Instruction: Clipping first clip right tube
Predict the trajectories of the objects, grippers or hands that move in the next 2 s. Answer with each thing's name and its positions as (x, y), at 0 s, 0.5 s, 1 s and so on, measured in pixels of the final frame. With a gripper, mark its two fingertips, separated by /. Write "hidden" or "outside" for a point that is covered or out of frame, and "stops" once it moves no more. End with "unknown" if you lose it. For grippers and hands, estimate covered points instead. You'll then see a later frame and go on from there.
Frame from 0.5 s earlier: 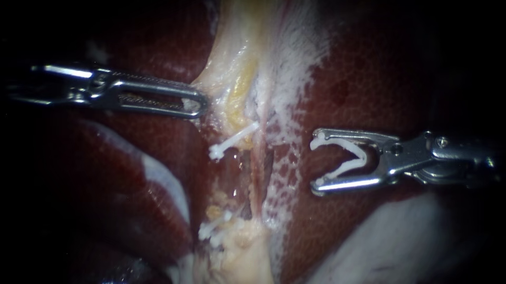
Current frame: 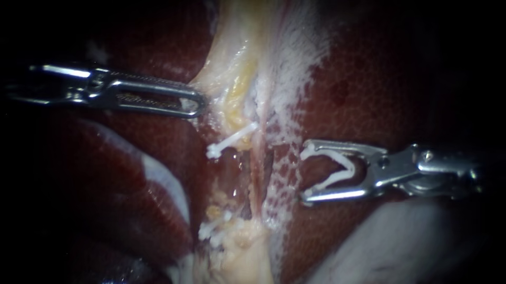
white surgical clip: (327, 171) (282, 194) (263, 194) (258, 210) (255, 219)
gallbladder with clipped duct: (238, 66) (219, 53) stops
left gripper: (206, 100)/(203, 109) (173, 71)/(172, 80) stops
right gripper: (305, 144)/(301, 200) (263, 171)/(257, 220) (247, 170)/(237, 219) (238, 186)/(229, 234) (233, 196)/(225, 244)

